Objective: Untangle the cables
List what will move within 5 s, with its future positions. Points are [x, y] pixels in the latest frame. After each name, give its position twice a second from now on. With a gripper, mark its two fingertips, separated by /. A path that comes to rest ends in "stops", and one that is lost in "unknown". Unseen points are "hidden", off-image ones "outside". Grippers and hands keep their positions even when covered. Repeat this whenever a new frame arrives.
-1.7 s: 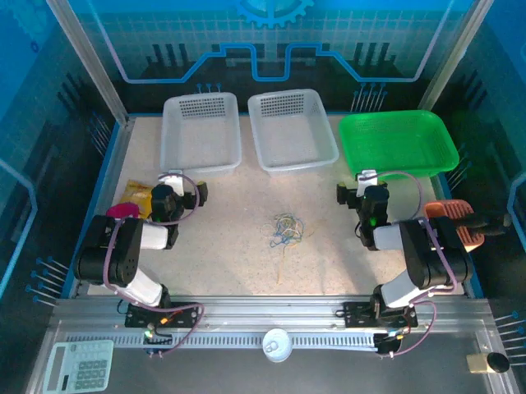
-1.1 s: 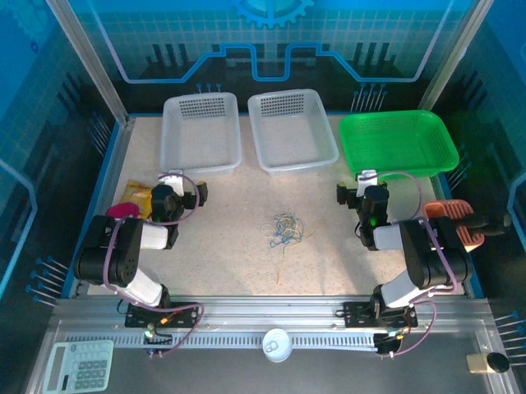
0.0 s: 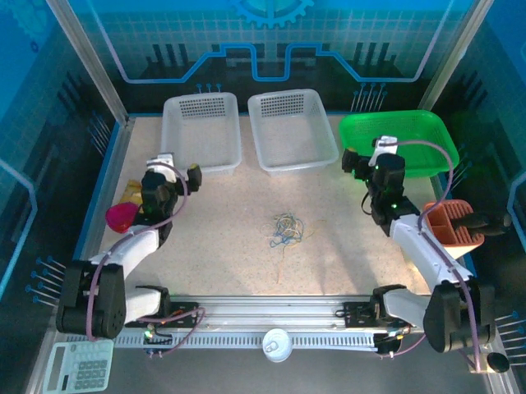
thin yellow cable: [284, 245] [284, 245] [284, 245] [284, 245] [284, 245] [284, 245] [284, 245] [283, 239] [279, 224] [271, 206] [266, 199]
thin yellow cable: [295, 230] hidden hidden hidden hidden hidden [295, 230] [292, 228] [286, 224] [277, 215] [272, 210]
thin blue cable: [287, 231] [287, 231] [287, 231] [287, 231] [287, 231] [287, 231] [287, 231] [284, 229] [277, 223] [266, 215] [261, 210]
thin white cable: [282, 227] hidden hidden hidden hidden hidden [282, 227] [281, 225] [280, 220] [277, 211] [274, 206]
robot's left gripper: [164, 167]/[193, 166] [180, 155]/[209, 149] [198, 189]/[225, 184] [200, 190]/[226, 184] [201, 190]/[227, 184] [201, 191]/[227, 184] [203, 192]/[229, 185] [204, 193]/[230, 186] [205, 193]/[230, 186] [218, 188]/[240, 181] [234, 186]/[245, 180]
robot's right gripper: [352, 150]/[383, 155] [303, 178]/[330, 175] [278, 240]/[304, 233] [263, 233]/[291, 230] [257, 204]/[283, 202] [277, 238]/[294, 234] [281, 261]/[291, 258] [279, 252]/[284, 251] [276, 233]/[276, 233] [268, 189]/[268, 189] [270, 172]/[270, 172]

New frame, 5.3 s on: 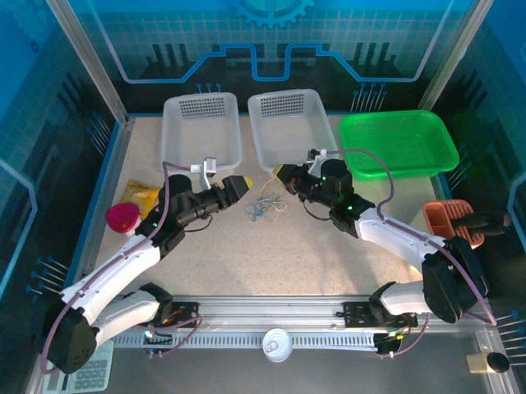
thin yellow cable: [266, 199] [268, 197] [272, 199] [272, 199] [274, 201] [278, 200] [284, 189] [290, 179] [287, 170] [282, 143] [256, 109]
thin yellow cable: [271, 210] [271, 209] [276, 215] [274, 214] [276, 217] [279, 220] [286, 222] [292, 224] [291, 236] stops
thin blue cable: [261, 209] [261, 209] [266, 211] [264, 210] [267, 213] [271, 216] [281, 217] [291, 218] [287, 211] [291, 212] [289, 221]
thin white cable: [274, 206] [275, 206] [278, 211] [277, 211] [278, 213] [278, 216] [283, 219] [288, 223] [281, 216] [288, 216] [284, 225]
robot's left gripper: [243, 188]/[252, 182] [256, 195]/[266, 188] [261, 194]/[268, 190] [264, 196]/[270, 193] [269, 191]/[269, 191] [271, 183]/[271, 183] [278, 155]/[278, 155] [284, 141]/[284, 141] [288, 130]/[288, 130] [274, 97]/[274, 97] [230, 45]/[230, 45]
robot's right gripper: [275, 171]/[275, 171] [277, 171]/[277, 171] [279, 175]/[279, 175] [278, 174]/[278, 174] [279, 179]/[279, 179] [282, 184]/[287, 193] [297, 189]/[316, 190] [274, 194]/[294, 189] [277, 200]/[295, 198] [282, 207]/[300, 207] [284, 211]/[304, 211]

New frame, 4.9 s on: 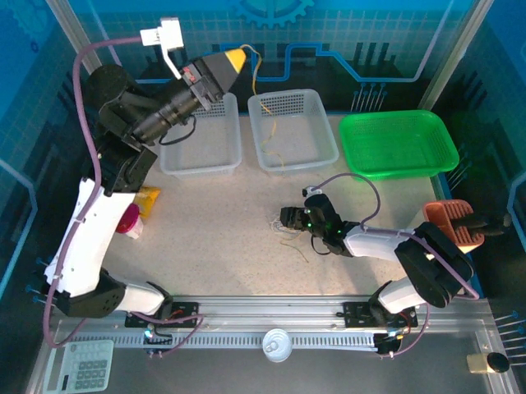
thin yellow cable: [265, 111] [219, 103] [213, 119] [216, 140] [218, 149] stops
robot's left gripper: [241, 53]/[241, 53] [201, 28]/[201, 28] [194, 63]/[197, 62] [188, 97]/[212, 86] [196, 115]/[218, 106] [219, 177]/[240, 170] [235, 198]/[256, 192] [229, 208]/[251, 201] [229, 204]/[249, 196] [230, 201]/[250, 192] [230, 199]/[250, 190]
robot's right gripper: [285, 211]/[303, 211] [282, 198]/[304, 197] [294, 201]/[317, 199] [298, 208]/[322, 207] [299, 212]/[322, 211] [301, 215]/[320, 215] [303, 222]/[321, 222] [298, 232]/[315, 230] [299, 241]/[313, 238] [295, 252]/[305, 248] [294, 252]/[309, 246]

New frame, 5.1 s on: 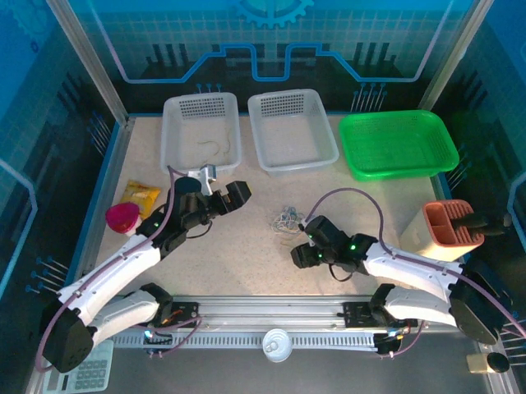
thin yellow cable: [293, 240] [293, 240] [291, 236] [287, 217] [284, 203] [282, 199] [281, 195] [280, 192] [281, 187] [284, 177] [286, 165]
robot's left gripper: [231, 197]/[250, 188] [231, 194]/[250, 185] [231, 194]/[250, 185] [235, 191]/[254, 185] [241, 173]/[262, 177] [258, 159]/[272, 170] [277, 161]/[286, 174] [286, 167]/[290, 172] [289, 163]/[290, 163] [290, 146]/[290, 146] [291, 131]/[291, 132]
robot's right gripper: [296, 254]/[311, 247] [301, 259]/[314, 254] [308, 258]/[308, 258] [294, 209]/[294, 209] [288, 165]/[288, 165] [290, 157]/[290, 157] [288, 158]/[288, 158] [288, 158]/[288, 158] [297, 165]/[312, 160] [281, 201]/[297, 194] [278, 202]/[290, 199]

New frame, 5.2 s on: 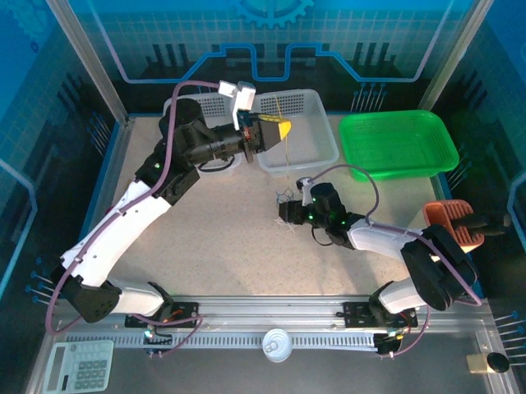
thin yellow cable: [287, 160] [281, 153] [274, 146] [269, 140] [243, 126] [220, 108] [209, 96] [198, 88] [210, 123] [218, 137] [218, 137]
thin blue cable: [286, 203] [287, 202] [288, 202] [288, 204] [289, 211] [288, 216] stops
thin white cable: [287, 218] [288, 217] [289, 216] [291, 217] [295, 222] stops
robot's left gripper: [290, 124]/[290, 124] [279, 108]/[279, 108] [265, 94]/[265, 94] [258, 88]/[258, 88] [228, 61]/[229, 61] [202, 42]/[202, 42] [187, 30]/[187, 30] [175, 24]/[175, 24] [180, 92]/[199, 86] [174, 90]/[199, 81] [219, 153]/[243, 149]
robot's right gripper: [280, 207]/[290, 205] [280, 211]/[291, 209] [280, 215]/[293, 214] [287, 221]/[294, 220] [294, 227]/[294, 227] [291, 229]/[301, 229] [291, 221]/[311, 217] [298, 213]/[320, 209] [308, 212]/[330, 211] [310, 213]/[332, 214] [306, 215]/[317, 219]

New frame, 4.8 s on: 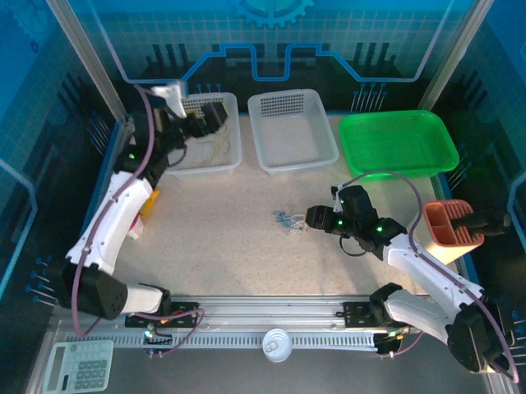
thin white cable: [296, 223] [296, 223] [296, 222] [298, 215] [293, 212] stops
robot's left gripper: [197, 113]/[222, 107] [224, 178]/[248, 175] [232, 180]/[256, 177] [233, 181]/[257, 178] [246, 185]/[266, 181] [263, 189]/[276, 178] [275, 196]/[284, 184] [271, 199]/[279, 197] [278, 207]/[284, 208] [286, 210]/[290, 211] [292, 207]/[292, 207]
robot's right gripper: [309, 215]/[323, 218] [303, 214]/[311, 219] [300, 215]/[300, 215] [300, 200]/[300, 200] [295, 194]/[295, 194] [291, 194]/[291, 194] [291, 194]/[291, 194] [292, 195]/[292, 195] [290, 194]/[290, 194] [290, 194]/[290, 194] [290, 191]/[294, 192]

